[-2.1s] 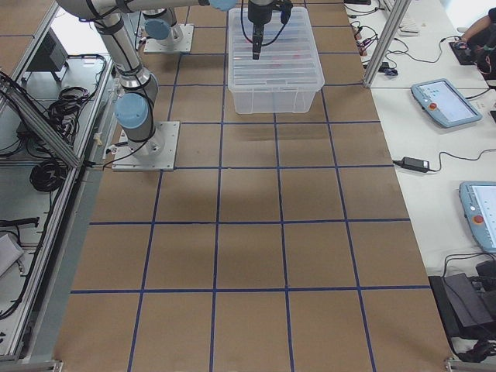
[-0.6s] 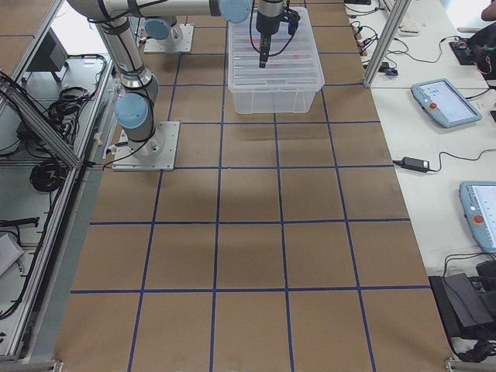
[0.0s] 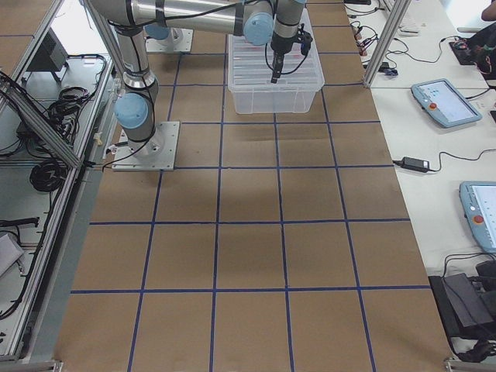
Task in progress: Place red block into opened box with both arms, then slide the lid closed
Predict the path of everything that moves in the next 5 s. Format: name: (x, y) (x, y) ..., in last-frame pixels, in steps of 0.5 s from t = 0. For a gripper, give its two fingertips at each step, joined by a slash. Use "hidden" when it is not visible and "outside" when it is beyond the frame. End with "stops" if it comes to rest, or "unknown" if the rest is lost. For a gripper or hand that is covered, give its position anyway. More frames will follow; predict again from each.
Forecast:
clear plastic box lid: (272, 46) (272, 46) (272, 46) (272, 46) (272, 46) (272, 46) (273, 51) (274, 56) (274, 61) (275, 68) (275, 74)
robot's right gripper: (274, 65)/(273, 81) (276, 71)/(275, 86) (277, 77)/(276, 93) (279, 81)/(278, 96) (279, 83)/(279, 99) (281, 86)/(281, 101) (284, 91)/(283, 106) (286, 98)/(285, 114) (286, 105)/(286, 121) (286, 113)/(288, 130) (287, 120)/(289, 138)

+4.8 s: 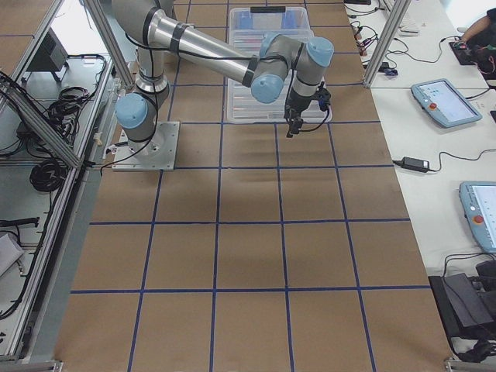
robot's left gripper: outside outside outside (266, 3)/(269, 11) (269, 11)/(272, 18) (269, 16)/(272, 22) (269, 19)/(270, 22) (274, 1)/(275, 4) outside (274, 12)/(276, 15) (272, 30)/(274, 33)
robot's right gripper: (287, 118)/(289, 136) (287, 124)/(290, 142) (288, 124)/(291, 142) (285, 112)/(288, 131) (275, 89)/(276, 108) (269, 84)/(270, 103) stops

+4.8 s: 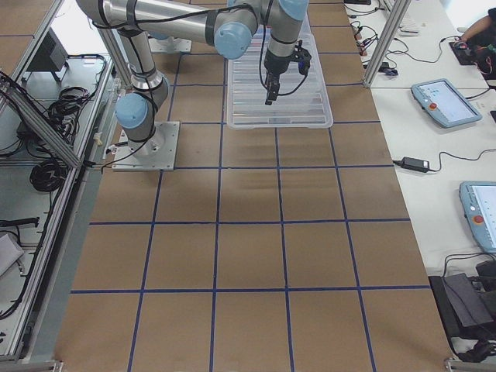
robot's left gripper: (274, 26)/(275, 29) (271, 35)/(272, 38) (271, 41)/(272, 44) (270, 41)/(272, 47) (271, 35)/(274, 45) (272, 29)/(275, 38) (273, 7)/(276, 17) outside outside outside outside
robot's right gripper: (268, 85)/(268, 104) (268, 86)/(268, 104) (268, 86)/(269, 104) (268, 86)/(269, 104) (268, 86)/(269, 104) (269, 86)/(270, 104) (270, 87)/(270, 105) (275, 94)/(276, 112) (287, 123)/(286, 142) (289, 130)/(289, 149) (287, 131)/(288, 150)

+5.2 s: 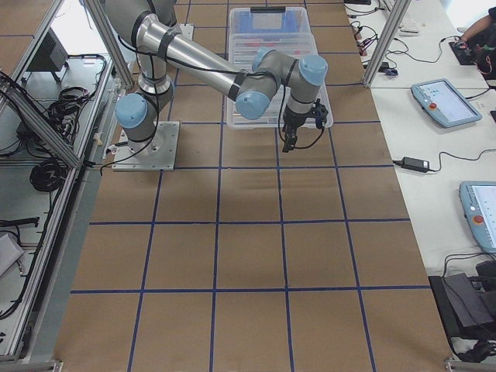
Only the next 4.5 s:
clear plastic box lid: (276, 77) (276, 73) (275, 70) (275, 63) (274, 55) (273, 48) stops
robot's right gripper: (285, 132)/(285, 151) (283, 131)/(283, 149) (284, 123)/(283, 141) (284, 109)/(282, 126) (284, 98)/(281, 113) (283, 91)/(279, 106) (285, 87)/(282, 102) (276, 66)/(272, 81) (259, 52)/(256, 67) (258, 51)/(254, 66)

